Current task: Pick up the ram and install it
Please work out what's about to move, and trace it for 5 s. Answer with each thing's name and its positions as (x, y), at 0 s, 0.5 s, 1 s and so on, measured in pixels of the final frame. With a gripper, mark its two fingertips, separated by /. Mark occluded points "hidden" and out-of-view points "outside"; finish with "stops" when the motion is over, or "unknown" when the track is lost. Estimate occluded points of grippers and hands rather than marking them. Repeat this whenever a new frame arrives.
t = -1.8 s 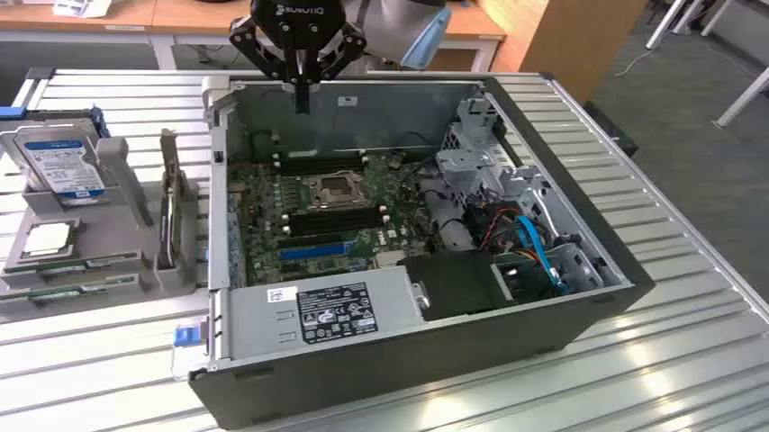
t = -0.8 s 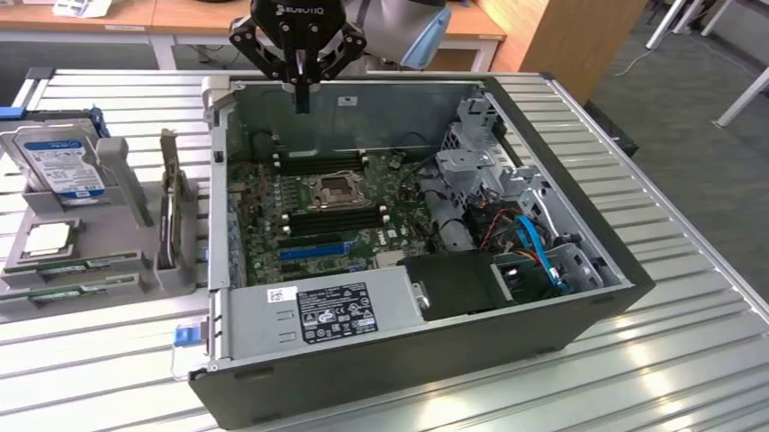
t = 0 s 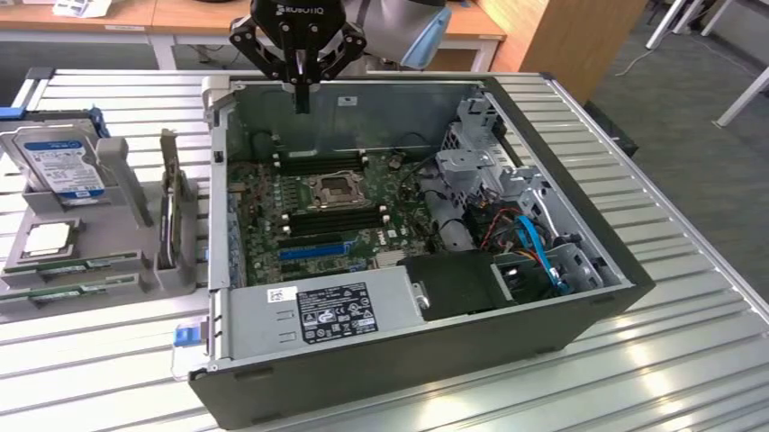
black Robotiq gripper: (299, 113)/(306, 113) (299, 113)/(306, 113) (298, 113)/(305, 113) (294, 113)/(302, 113) (289, 113)/(296, 113) (281, 114)/(288, 114) (272, 114)/(279, 114) (263, 114)/(271, 114) (254, 115)/(262, 115) (246, 115)/(253, 115) (237, 115)/(244, 115)

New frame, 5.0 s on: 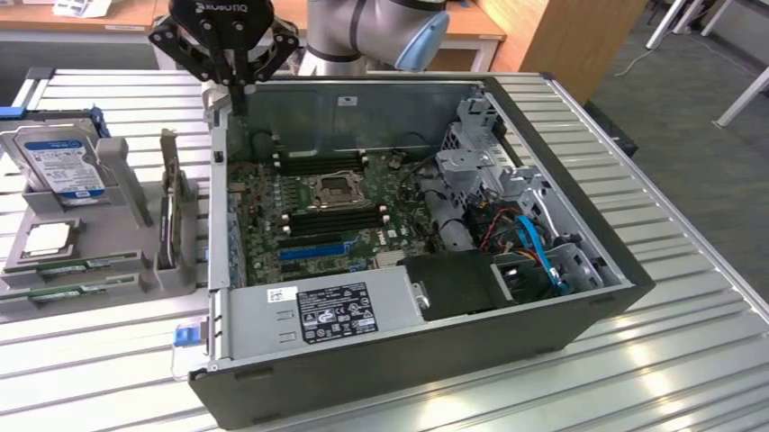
black Robotiq gripper: (237, 115)/(244, 115) (227, 115)/(236, 115) (217, 116)/(225, 116) (205, 117)/(214, 117) (193, 118)/(202, 118) (181, 118)/(190, 118) (169, 119)/(179, 119) (156, 119)/(166, 119) (142, 120)/(152, 120) (127, 121)/(137, 121) (113, 121)/(123, 121)

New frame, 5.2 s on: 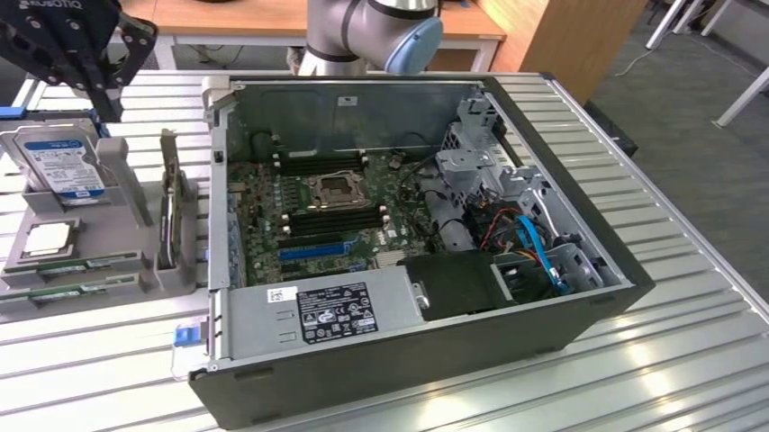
black Robotiq gripper: (106, 122)/(115, 121) (89, 124)/(99, 122) (72, 124)/(82, 123) (54, 125)/(65, 124) (38, 126)/(49, 125) (22, 127)/(33, 126) (11, 128)/(22, 127) (2, 128)/(13, 127) (2, 129)/(13, 128) (1, 132)/(12, 130) (0, 138)/(9, 137)

